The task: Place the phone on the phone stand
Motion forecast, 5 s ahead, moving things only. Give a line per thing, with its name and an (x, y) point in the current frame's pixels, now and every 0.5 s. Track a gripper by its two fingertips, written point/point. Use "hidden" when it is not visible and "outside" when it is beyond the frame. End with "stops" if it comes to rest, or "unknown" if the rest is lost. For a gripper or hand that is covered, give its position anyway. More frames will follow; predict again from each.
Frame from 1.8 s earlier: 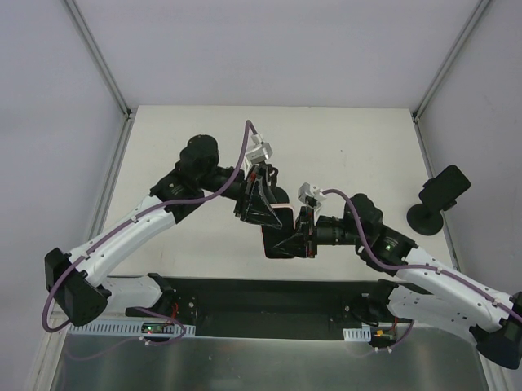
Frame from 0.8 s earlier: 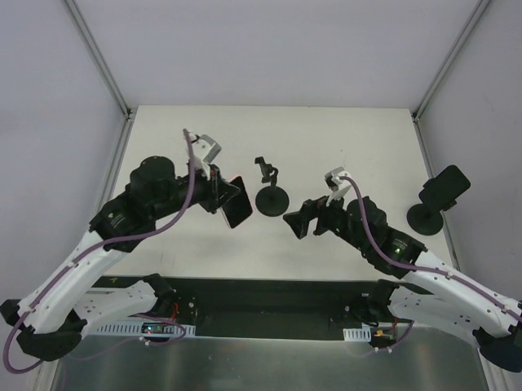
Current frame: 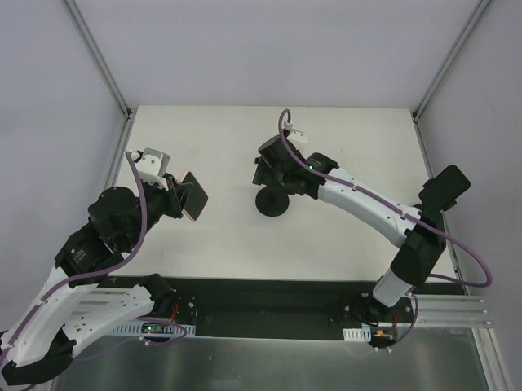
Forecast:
phone in pink case: (192, 195) (204, 201) (214, 205) (218, 208) (222, 210) (227, 213) (253, 218) (271, 212) (281, 204) (277, 204) (272, 204)
black phone stand: (271, 190) (270, 193) (269, 196) (267, 201) (266, 205) (261, 208) (258, 213) (257, 218) stops
robot's left gripper: (189, 181)/(192, 182) (195, 183)/(198, 185) (220, 192)/(223, 194) (228, 194)/(230, 196) (227, 195)/(229, 197) (227, 197)/(229, 199) (262, 219)/(262, 222) (288, 197)/(289, 200) (287, 193)/(287, 196) (284, 195)/(284, 198) (281, 192)/(281, 195)
robot's right gripper: (257, 178)/(278, 184) (267, 179)/(271, 181) (268, 190)/(273, 187) (271, 203)/(282, 194) (269, 201)/(281, 197) (276, 194)/(277, 194) stops

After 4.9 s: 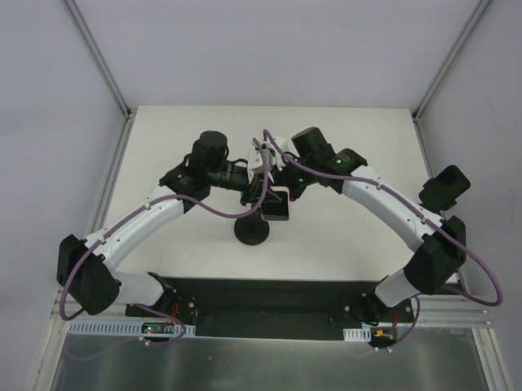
phone in pink case: (275, 204) (255, 204) (259, 204) hidden hidden (254, 199) (254, 225) (250, 228) (252, 231) (256, 228) (256, 224)
black phone stand: (255, 220) (251, 213) (261, 216) (263, 216) (255, 208) (251, 213) (256, 235) (251, 239) (253, 242) (257, 241) (260, 237)
robot's left gripper: (282, 193)/(282, 196) (255, 190)/(257, 192) (255, 185)/(258, 187) (260, 193)/(262, 195) (255, 175)/(258, 176) (255, 183)/(257, 185) (261, 216)/(262, 219) (259, 217)/(260, 220) (256, 225)/(256, 228) (248, 202)/(257, 224) (229, 185)/(245, 207)
robot's right gripper: (275, 197)/(275, 196) (272, 196)/(272, 196) (275, 194)/(276, 194) (281, 203)/(282, 203) (252, 235)/(276, 219) (283, 222)/(302, 202) (262, 233)/(266, 215) (250, 230)/(251, 224) (250, 234)/(253, 226) (258, 232)/(260, 226) (262, 235)/(273, 216)

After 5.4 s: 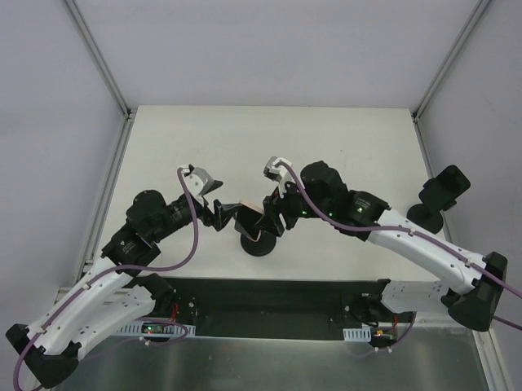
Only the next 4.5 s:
phone in pink case: (250, 221) (255, 214) (299, 180) (386, 149) (405, 134) (416, 136) (421, 136) (423, 138) stops
black phone stand: (258, 235) (262, 229) (297, 205) (385, 180) (399, 165) (407, 168) (411, 168) stops
robot's left gripper: (223, 182)/(241, 202) (213, 176)/(235, 198) (211, 176)/(233, 196) (215, 181)/(235, 204) (219, 185)/(239, 210) (226, 187)/(244, 212) (227, 186)/(246, 211) (226, 186)/(245, 210) (222, 182)/(244, 206) unknown
robot's right gripper: (256, 225)/(265, 210) (252, 216)/(254, 213) (316, 166)/(318, 165) (391, 140)/(394, 140) (416, 128)/(419, 128) (425, 130)/(427, 130) (433, 131)/(435, 131) (430, 120)/(461, 123) (365, 124)/(401, 117) unknown

